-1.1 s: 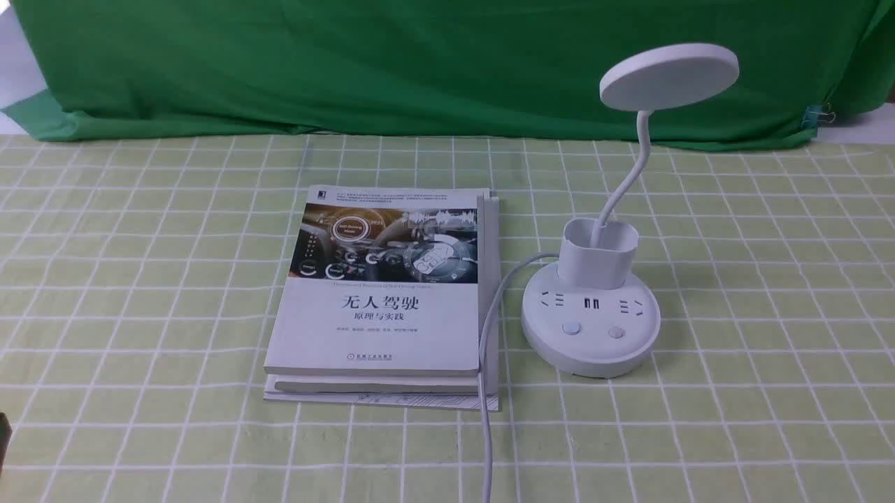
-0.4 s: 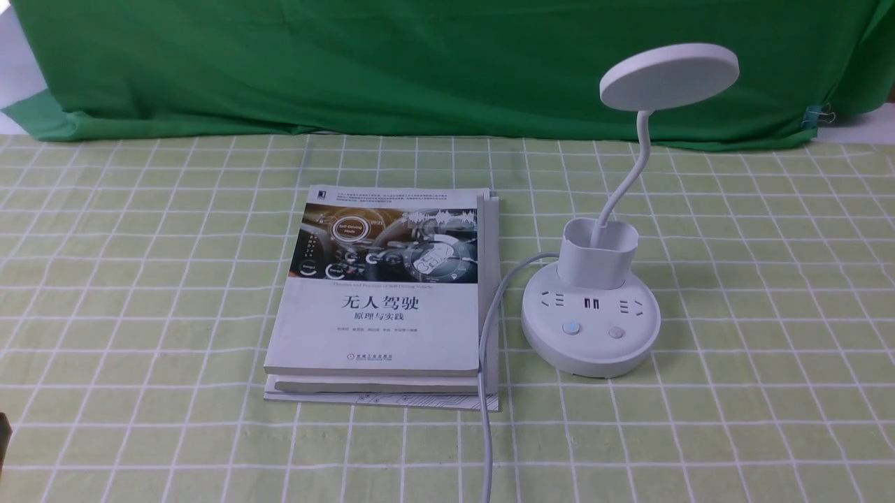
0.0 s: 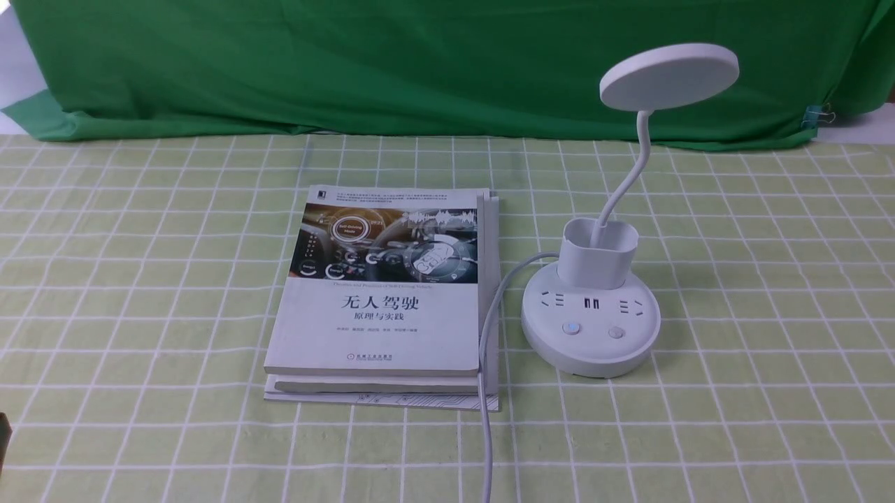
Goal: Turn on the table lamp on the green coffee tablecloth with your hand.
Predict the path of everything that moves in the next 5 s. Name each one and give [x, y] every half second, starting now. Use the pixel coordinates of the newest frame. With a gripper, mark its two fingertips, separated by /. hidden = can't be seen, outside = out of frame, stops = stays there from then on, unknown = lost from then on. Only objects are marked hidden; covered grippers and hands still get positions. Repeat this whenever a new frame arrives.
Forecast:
robot's right gripper: outside outside outside outside [700, 334]/[704, 333] [624, 310]/[627, 309] [617, 323]/[620, 322] [611, 318]/[614, 317] [663, 363]/[666, 362] [735, 391]/[740, 389] [849, 318]/[853, 318]

